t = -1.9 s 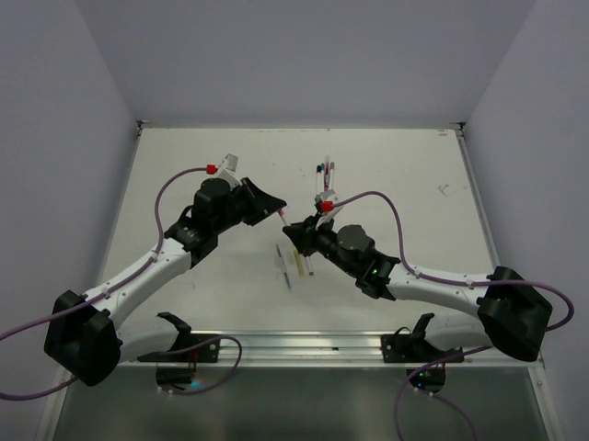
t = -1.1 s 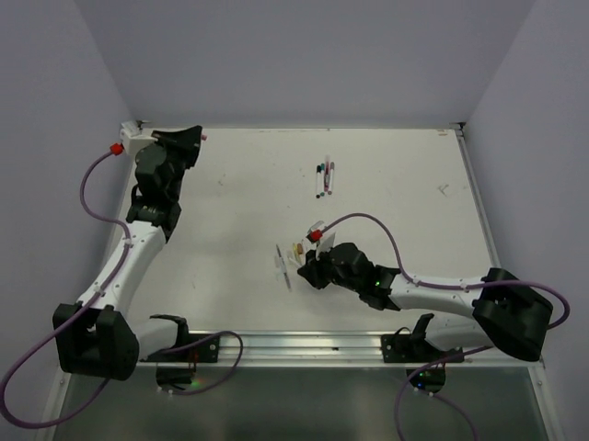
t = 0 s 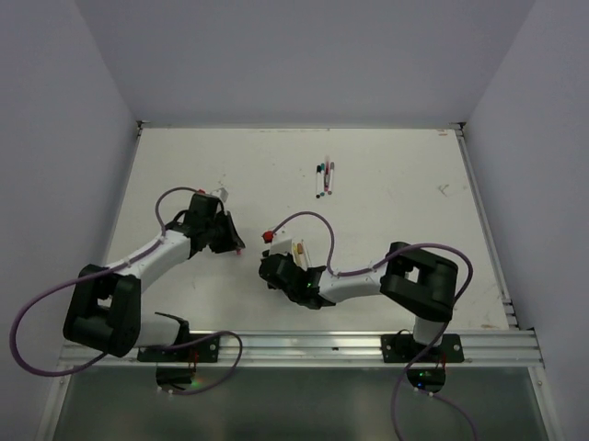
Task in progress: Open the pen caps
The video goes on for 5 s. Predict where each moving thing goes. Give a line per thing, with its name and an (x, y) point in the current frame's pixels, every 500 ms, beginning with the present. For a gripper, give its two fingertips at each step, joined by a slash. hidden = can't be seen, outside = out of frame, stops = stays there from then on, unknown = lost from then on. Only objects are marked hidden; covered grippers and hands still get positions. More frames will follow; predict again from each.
pink cap: (238, 250) (248, 258) hidden (265, 259) stops
white marker with grey end: (331, 179) (331, 179) (331, 179) (331, 179) (331, 179) (332, 179) (337, 182) (343, 205) (322, 232) (319, 241) (318, 240)
grey cap: (332, 166) (332, 166) (332, 166) (332, 166) (332, 166) hidden hidden hidden (316, 215) (314, 223) hidden
robot's left gripper: (242, 246)/(243, 246) (256, 255)/(257, 255) (263, 255)/(266, 254) (263, 255)/(269, 253) (248, 244)/(265, 240) (214, 219)/(245, 214) (213, 221)/(243, 217) (228, 226)/(256, 224) (267, 229)/(291, 226) (308, 214)/(327, 213) (320, 215)/(322, 215)
robot's right gripper: (267, 267)/(269, 266) (269, 265)/(272, 264) (269, 259)/(281, 257) (280, 234)/(301, 231) (328, 199)/(344, 201) (332, 175)/(340, 177) (333, 180)/(339, 181) (347, 208)/(350, 208) (321, 233)/(324, 233) (317, 238)/(319, 237) (316, 236)/(319, 235)

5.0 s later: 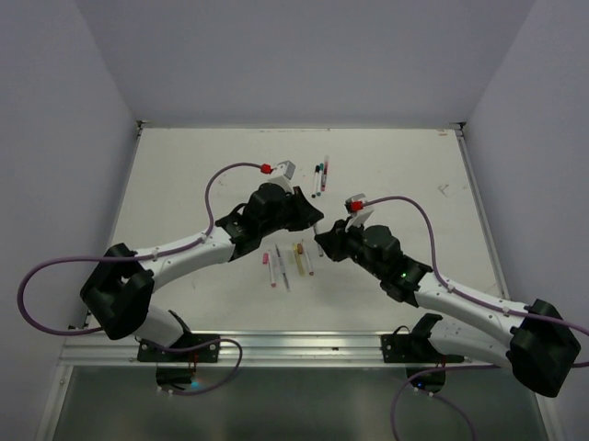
white marker with grey end: (318, 240) (319, 239) (322, 246) (324, 254) (332, 252) (339, 247) (329, 251) (323, 254) (319, 256) stops
robot's left gripper: (320, 215)/(322, 215) (320, 213)/(322, 213) (320, 208)/(322, 208) (287, 155)/(289, 154) (295, 164)/(297, 163) (316, 236)/(319, 235) (312, 254)/(316, 253) (307, 253)/(314, 251) (295, 234)/(313, 230) (248, 225)/(278, 217) (226, 237)/(257, 233)
robot's right gripper: (316, 236)/(319, 235) (310, 238)/(314, 236) (314, 236)/(317, 235) (319, 255)/(322, 253) (337, 256)/(339, 256) (338, 252)/(341, 251) (330, 257)/(333, 256) (321, 255)/(324, 255) (315, 256)/(323, 254) (317, 229)/(334, 228) (331, 177)/(337, 178)

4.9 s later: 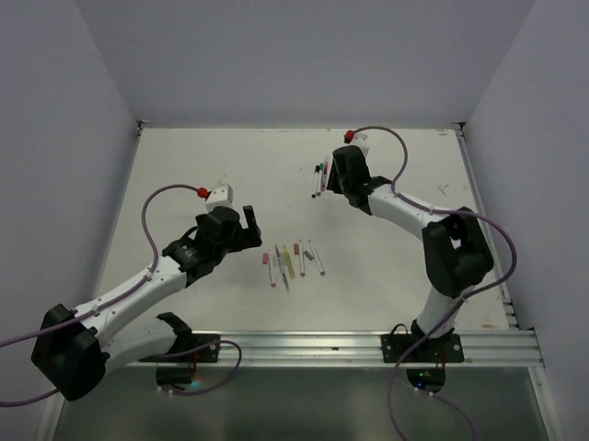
red pen: (325, 174) (325, 174) (330, 178) (345, 206) (334, 232) (331, 238) (329, 239) (329, 237) (333, 232) (335, 253) (339, 251)
robot's left gripper: (228, 236)/(258, 231) (226, 241)/(257, 237) (230, 242)/(261, 239) (245, 240)/(274, 238) (297, 216)/(322, 215) (322, 215)/(336, 213) (329, 215)/(331, 215) (328, 214)/(331, 213) (330, 200)/(333, 199) (296, 141)/(299, 139) (314, 178)/(317, 177)
robot's right gripper: (333, 180)/(342, 182) (327, 169)/(332, 170) (328, 175)/(331, 175) (347, 205)/(347, 205) (332, 229)/(332, 229) (329, 236)/(330, 236) (328, 238)/(330, 237) (325, 238)/(326, 237) (328, 228)/(329, 227) (331, 254)/(332, 253) (347, 252)/(348, 252)

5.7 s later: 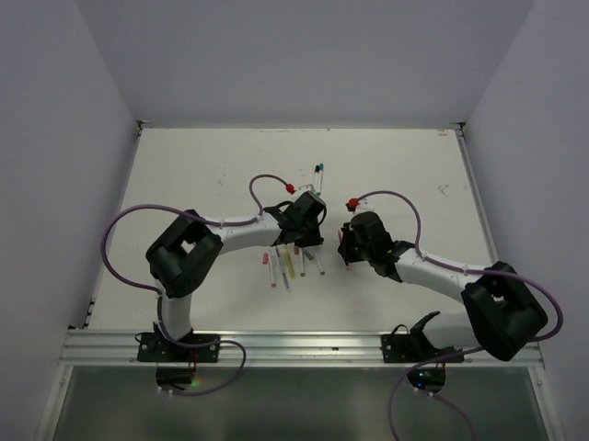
red pen: (343, 250) (336, 250) (330, 250) (324, 250) stops
white marker with teal end: (320, 180) (320, 180) (320, 180) (320, 180) (320, 180) (320, 180) (321, 180) (326, 184) (337, 205) (335, 228) (331, 234)
robot's left gripper: (318, 243)/(321, 242) (317, 251)/(322, 250) (312, 244)/(322, 242) (287, 222)/(303, 219) (258, 228)/(280, 223) (225, 225)/(256, 218) (223, 233)/(255, 230) (231, 232)/(262, 230) (243, 232)/(273, 231) (295, 213)/(320, 212) (323, 212)/(337, 210)
robot's right gripper: (340, 249)/(342, 249) (333, 250)/(334, 250) (328, 250)/(329, 250) (321, 248)/(325, 247) (317, 250)/(324, 248) (316, 196)/(327, 195) (322, 178)/(327, 178) (322, 180)/(326, 180) (343, 208)/(346, 208) (331, 223)/(333, 222) (328, 229)/(330, 227)

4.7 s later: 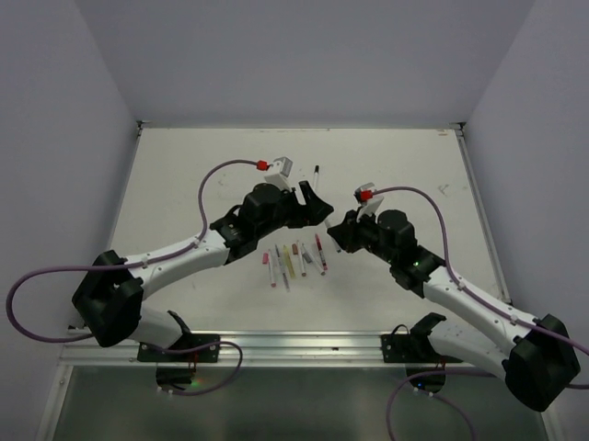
white marker with teal end: (331, 232) (330, 234) (329, 234) (329, 235) (331, 226) (335, 236) (344, 244) (352, 245) (347, 247) (342, 247) (339, 246)
robot's left gripper: (311, 210)/(332, 208) (325, 211)/(336, 209) (330, 207)/(331, 207) (329, 211)/(331, 210) (329, 198)/(331, 198) (283, 147)/(284, 146) (281, 151)/(283, 150) (323, 236)/(325, 235) (323, 246)/(325, 245) (322, 245)/(327, 244) (317, 238)/(325, 237)
robot's right gripper: (329, 229)/(332, 228) (328, 230)/(330, 229) (327, 230)/(329, 229) (320, 235)/(322, 234) (323, 228)/(325, 227) (327, 240)/(329, 238) (339, 245)/(342, 244) (347, 246)/(350, 246) (339, 249)/(342, 248) (334, 247)/(337, 247) (331, 246)/(335, 246)

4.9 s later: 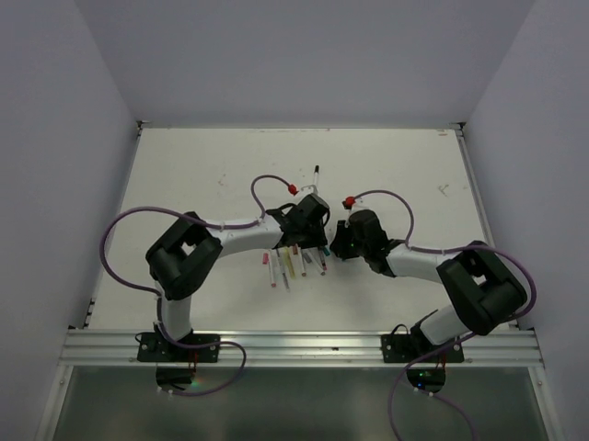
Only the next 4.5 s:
white marker with black end: (315, 182) (315, 182) hidden (315, 182) (325, 197) (327, 207) (329, 217) (330, 222) (330, 230) (333, 238)
black cap: (317, 169) (317, 169) hidden hidden hidden (320, 189) hidden hidden hidden hidden
robot's left gripper: (319, 243)/(326, 242) (273, 220)/(289, 215) (219, 230)/(250, 221) (216, 240)/(248, 235) (235, 238)/(265, 234) (273, 209)/(300, 206) (319, 203)/(336, 202) (329, 200)/(329, 200) (330, 209)/(330, 209) (324, 197)/(324, 197)
robot's right gripper: (332, 246)/(335, 246) (330, 247)/(339, 246) (313, 194)/(330, 193) (308, 186)/(319, 186) (323, 195)/(324, 195) (328, 213)/(328, 213) (331, 227)/(331, 226) (327, 230)/(334, 226) (325, 227)/(326, 226) (328, 221)/(329, 220)

